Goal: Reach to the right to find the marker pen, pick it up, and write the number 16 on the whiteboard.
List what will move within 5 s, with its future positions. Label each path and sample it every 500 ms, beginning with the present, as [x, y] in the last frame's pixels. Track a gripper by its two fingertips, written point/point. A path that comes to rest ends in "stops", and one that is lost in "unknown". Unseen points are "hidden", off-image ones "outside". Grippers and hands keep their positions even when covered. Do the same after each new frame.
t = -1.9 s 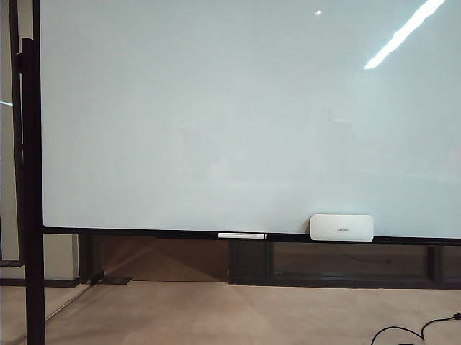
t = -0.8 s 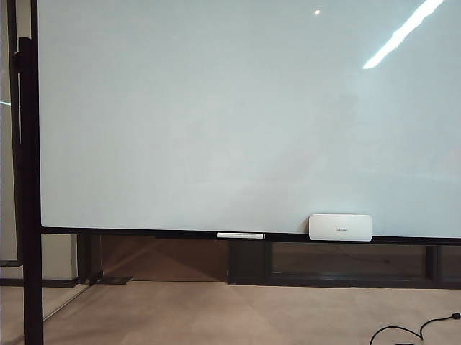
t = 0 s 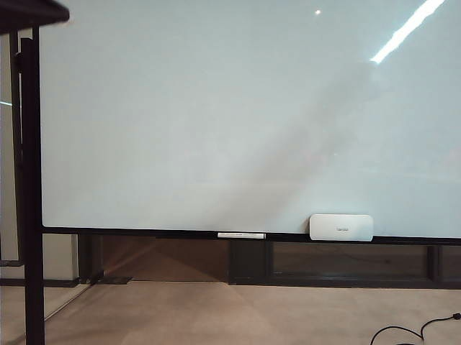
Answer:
robot's left gripper: [100, 44]/[100, 44] [124, 49]/[124, 49] [139, 84]/[139, 84] [164, 120]/[164, 120] [175, 137]/[175, 137] [177, 148]/[177, 148] [181, 154]/[181, 154] [183, 157]/[183, 157] [181, 165]/[181, 165] [181, 169]/[181, 169] [179, 169]/[179, 169]

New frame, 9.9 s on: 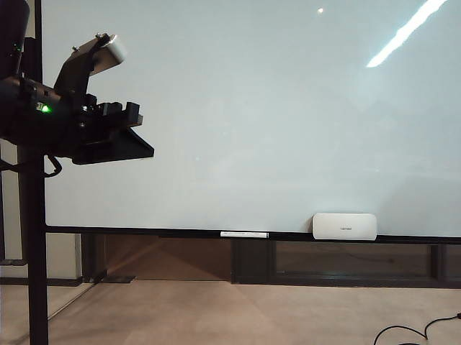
robot's left gripper: [178, 175]/[178, 175] [178, 175]/[178, 175] [179, 175]/[179, 175] [178, 176]/[178, 176] [176, 186]/[176, 186] [135, 109]/[135, 109] [71, 44]/[71, 44] outside outside outside outside

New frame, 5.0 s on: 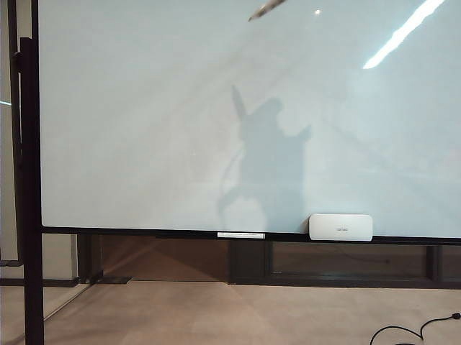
white marker pen: [272, 5] [261, 2] [255, 1] [267, 1] [271, 2] [270, 3] [269, 5] [267, 8] [268, 33] [269, 62] hidden
robot's right gripper: outside outside outside outside [276, 4]/[282, 6] outside [274, 3]/[279, 4] [271, 4]/[277, 5] [271, 37]/[277, 38] [270, 80]/[275, 81] [264, 38]/[270, 39]

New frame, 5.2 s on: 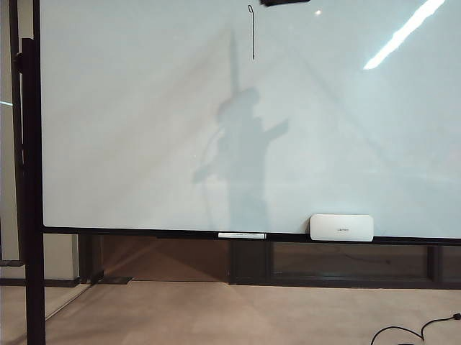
white marker pen: hidden hidden [298, 7] [303, 7] [307, 15] [307, 17] [304, 20] stops
robot's right gripper: [267, 2]/[273, 3] outside [301, 9]/[307, 9] [307, 11]/[313, 11] [310, 18]/[316, 18] [310, 20]/[316, 20] [305, 22]/[311, 22] [299, 20]/[304, 20] [303, 22]/[309, 22] stops

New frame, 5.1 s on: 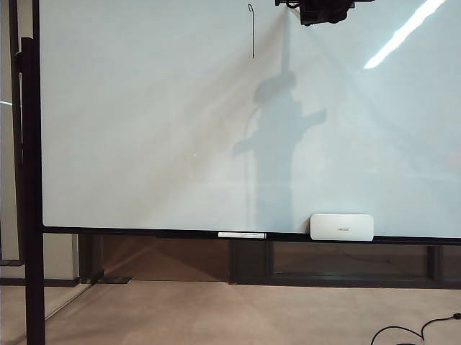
white marker pen: [302, 18] [297, 23] [294, 29] [295, 39] [294, 67] [296, 78] [309, 78] [312, 71] [312, 57] [310, 56] [299, 55]
robot's right gripper: [304, 20]/[309, 20] [299, 30]/[305, 30] [296, 30]/[301, 30] [297, 41]/[303, 41] [297, 77]/[302, 77] [298, 84]/[304, 84] [312, 86]/[317, 85] [313, 84]/[319, 83] [310, 63]/[316, 63] [311, 63]/[316, 63] [298, 60]/[303, 61]

